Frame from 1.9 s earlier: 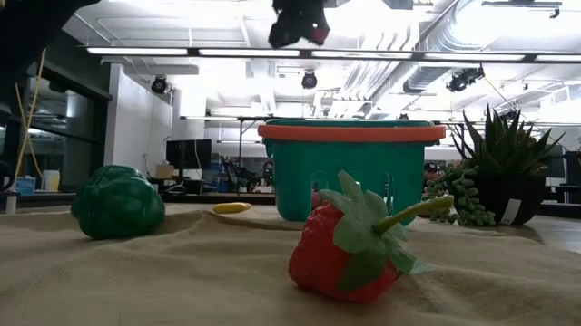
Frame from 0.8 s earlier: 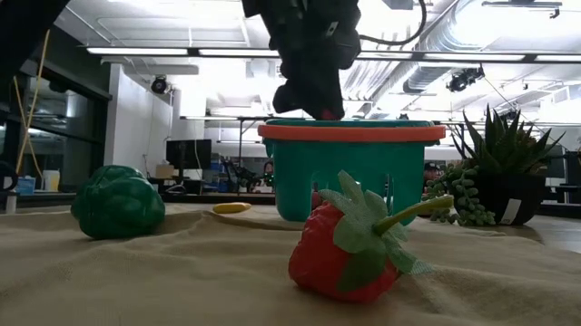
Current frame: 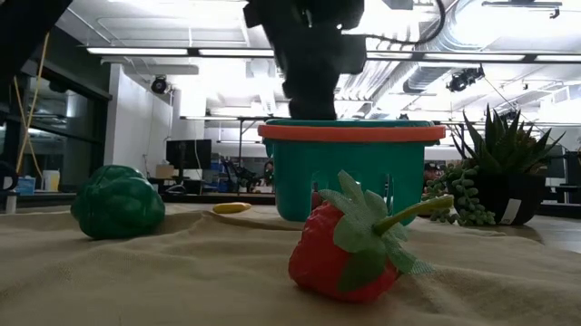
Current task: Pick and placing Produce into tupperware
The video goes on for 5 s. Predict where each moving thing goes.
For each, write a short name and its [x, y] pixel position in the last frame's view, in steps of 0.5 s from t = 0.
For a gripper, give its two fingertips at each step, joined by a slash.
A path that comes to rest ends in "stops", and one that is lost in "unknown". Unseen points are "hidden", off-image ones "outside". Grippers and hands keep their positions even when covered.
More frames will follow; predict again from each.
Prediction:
robot's left gripper: [336, 146]/[337, 142] [337, 164]/[339, 160] [338, 163]/[340, 160] [345, 159]/[347, 153] [344, 161]/[347, 151] [334, 108]/[335, 94] [301, 16]/[301, 3] [218, 17]/[219, 9] [122, 113]/[129, 106] [119, 130]/[125, 117] [149, 108]/[148, 93]

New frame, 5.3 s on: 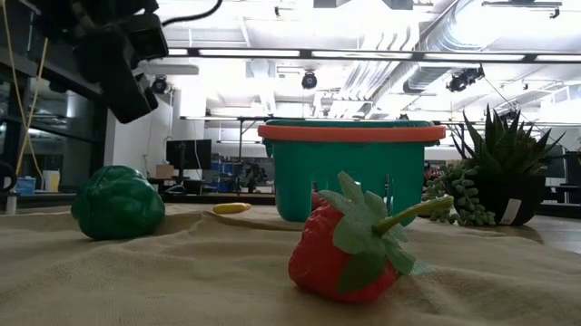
robot's left gripper: [148, 115]/[142, 104] [139, 142]/[130, 138] [138, 168]/[129, 165] [153, 180]/[138, 177] [153, 200]/[138, 200] [156, 205]/[142, 205] [156, 209]/[144, 209] [160, 208]/[149, 208] [154, 210]/[145, 211] [157, 209]/[149, 210] [154, 218]/[145, 219]

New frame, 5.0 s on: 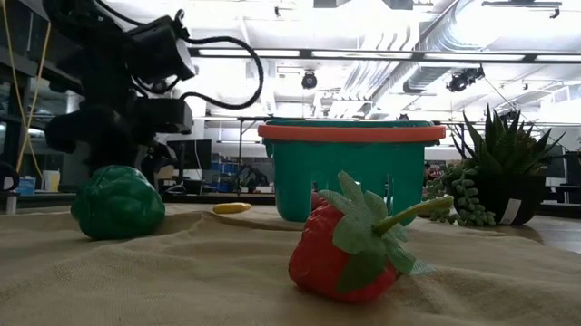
small red toy fruit: hidden hidden hidden [162, 182] [191, 135] [240, 70] [281, 55] [311, 76] [336, 102] hidden hidden
robot's left gripper: [154, 218]/[145, 219] [155, 220]/[146, 221] [156, 216]/[151, 216] [160, 196]/[154, 195] [195, 150]/[189, 145] [247, 77]/[242, 68] [292, 56]/[290, 47] [326, 75]/[326, 67] [340, 114]/[340, 108] [337, 158]/[339, 154] [336, 168]/[338, 164]

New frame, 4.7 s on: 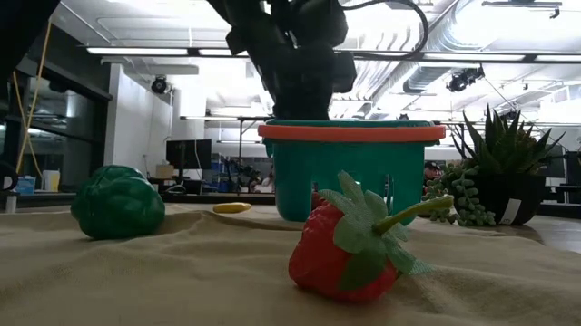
robot's left gripper: [334, 168]/[336, 164] [337, 167]/[341, 162] [351, 131]/[354, 126] [329, 89]/[330, 88] [274, 86]/[274, 86] [250, 63]/[250, 63] [210, 53]/[210, 53] [185, 135]/[186, 134] [206, 146]/[206, 146] [221, 148]/[222, 148] [229, 171]/[230, 170]

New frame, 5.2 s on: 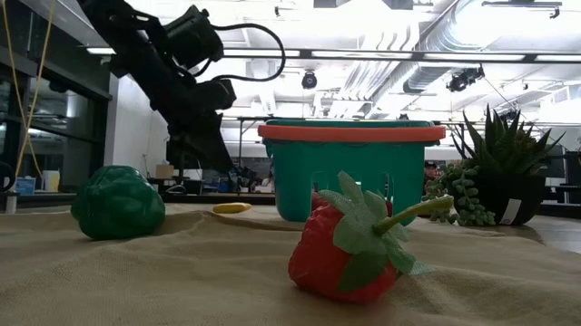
yellow toy banana: [231, 207] [232, 207] [236, 206] [239, 206] [239, 206] [239, 206] [239, 206] [238, 206] [236, 201] [235, 197] [232, 156]
robot's left gripper: [229, 173]/[232, 170] [223, 193]/[227, 192] [218, 206]/[223, 206] [225, 202]/[229, 202] [228, 200]/[230, 201] [231, 203]/[233, 204] [229, 212]/[231, 213] [238, 206]/[240, 207] [234, 209]/[234, 210] [235, 204]/[235, 204] [230, 164]/[230, 162]

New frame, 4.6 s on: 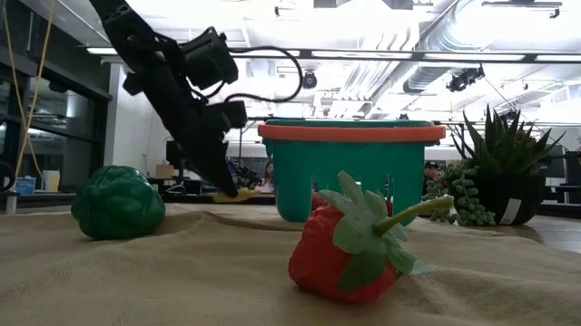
yellow toy banana: [235, 196] [231, 146] [248, 94] [271, 41] [297, 12] [323, 27] [336, 56] [336, 79] [332, 100] hidden hidden
robot's left gripper: [235, 197]/[236, 196] [230, 152]/[231, 150] [238, 97]/[239, 93] [271, 9]/[272, 3] [301, 15]/[302, 9] [332, 18]/[334, 12] [337, 61]/[340, 55] [342, 91]/[345, 85] [330, 105]/[334, 101] [335, 128]/[338, 124] [335, 142]/[339, 138]

